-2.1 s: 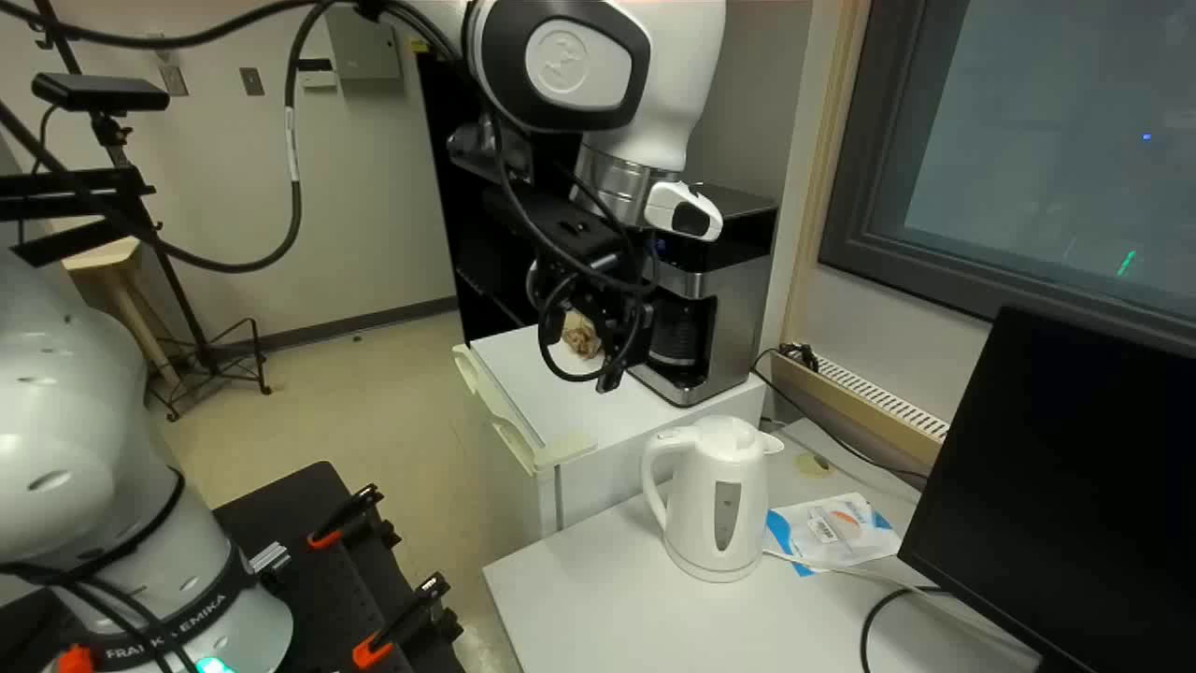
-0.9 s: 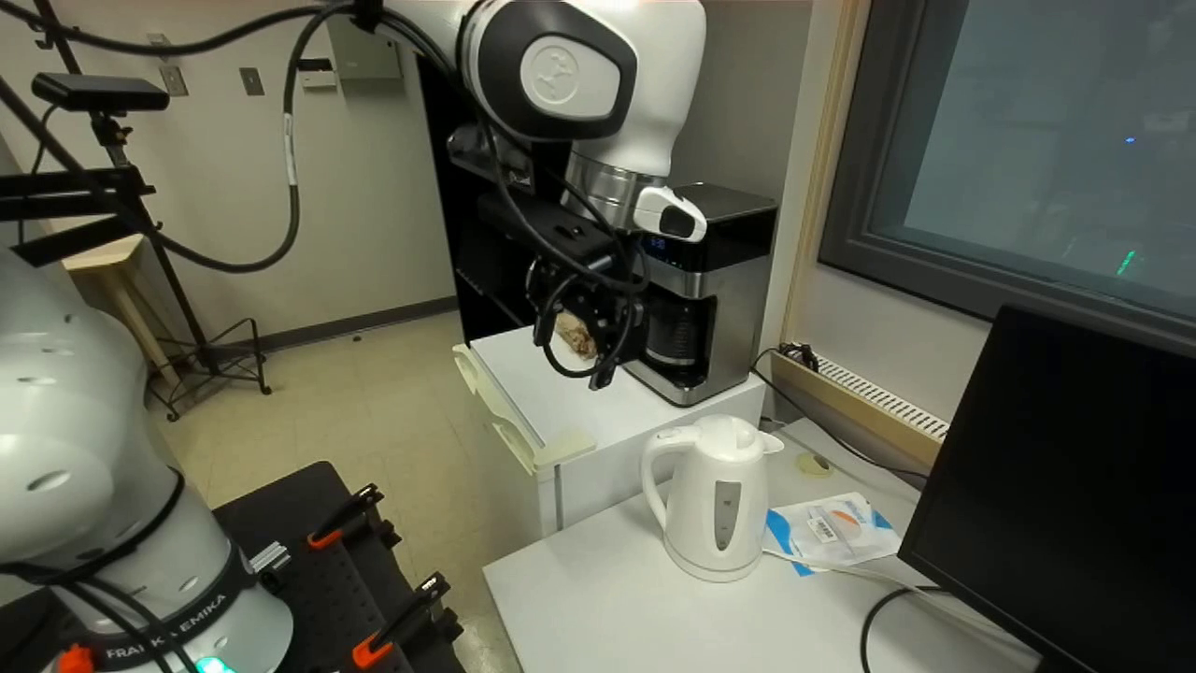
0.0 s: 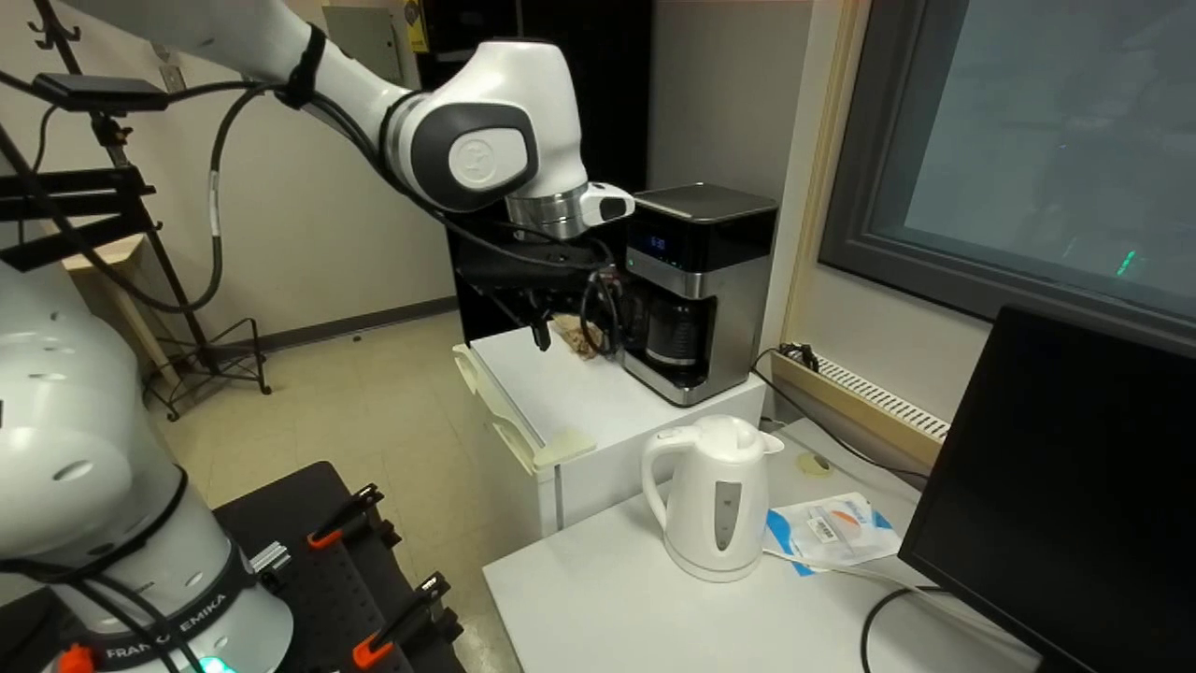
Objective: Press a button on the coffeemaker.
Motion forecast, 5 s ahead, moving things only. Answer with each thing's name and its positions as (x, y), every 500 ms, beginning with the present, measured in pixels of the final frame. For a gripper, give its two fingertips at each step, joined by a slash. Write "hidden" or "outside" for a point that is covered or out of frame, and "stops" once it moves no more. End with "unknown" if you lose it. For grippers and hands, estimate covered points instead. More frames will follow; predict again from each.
gripper: (612, 355)/(552, 349) (604, 325)/(561, 337) (609, 291)/(600, 298) (614, 279)/(613, 280) (604, 309)/(603, 310) (609, 312)/(609, 313) (621, 304)/(620, 305) (635, 293)/(634, 293) (646, 287)/(645, 287) (653, 281)/(653, 282) (656, 277)/(656, 278)

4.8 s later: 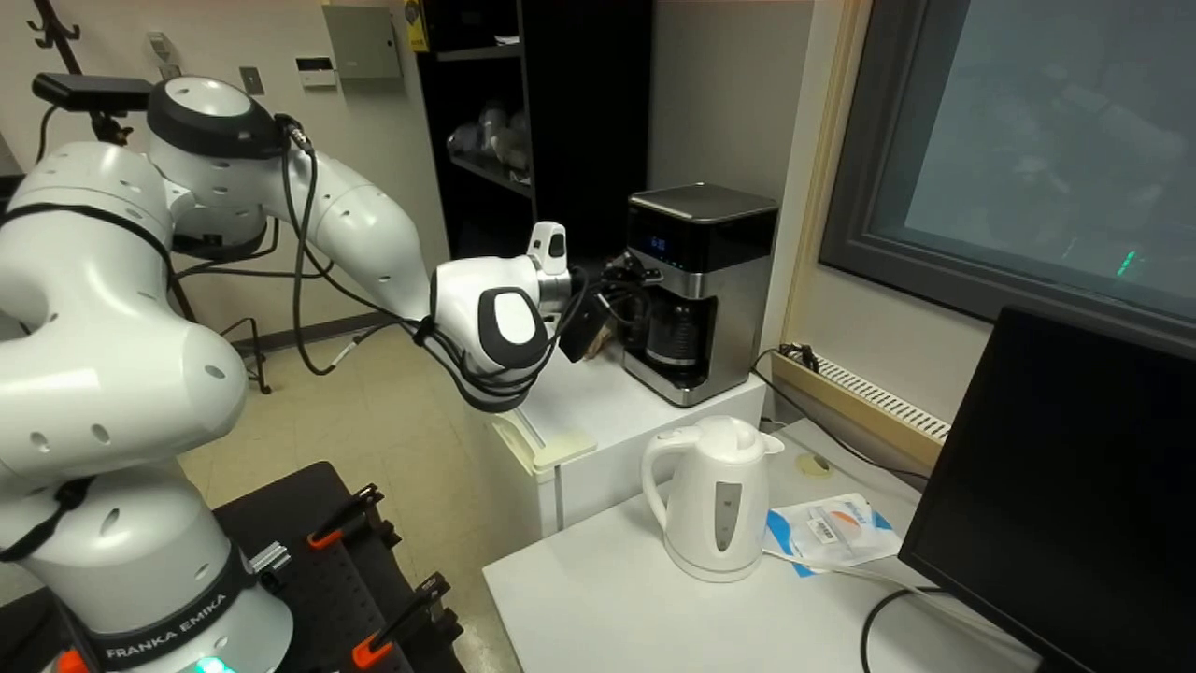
gripper: (655, 278)/(654, 278) (659, 276)/(658, 276) (663, 273)/(662, 274) (669, 272)/(669, 273) (670, 273)/(669, 273) (668, 276)/(668, 276) (667, 279)/(666, 279) (666, 278)/(665, 279) (664, 270)/(663, 270) (643, 277)/(642, 277) (617, 295)/(616, 296)

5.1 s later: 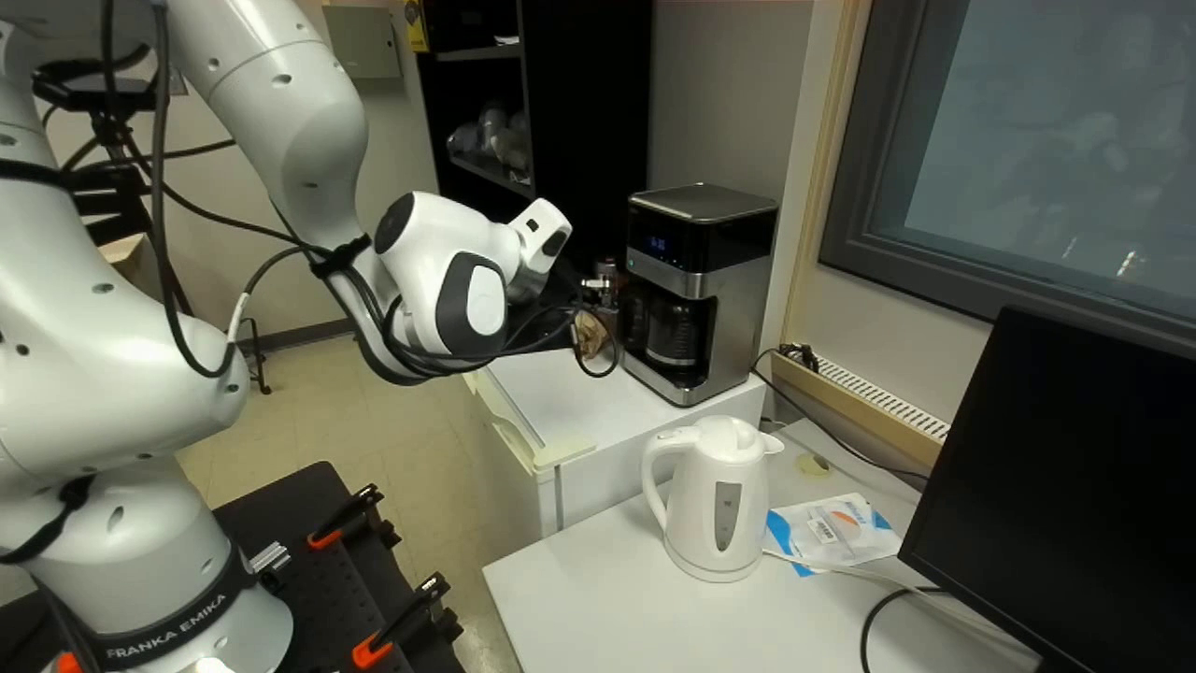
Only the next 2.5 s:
gripper: (612, 305)/(611, 306) (590, 363)/(589, 363) (566, 382)/(565, 382) (542, 365)/(541, 365) (516, 383)/(515, 383) (493, 389)/(492, 389)

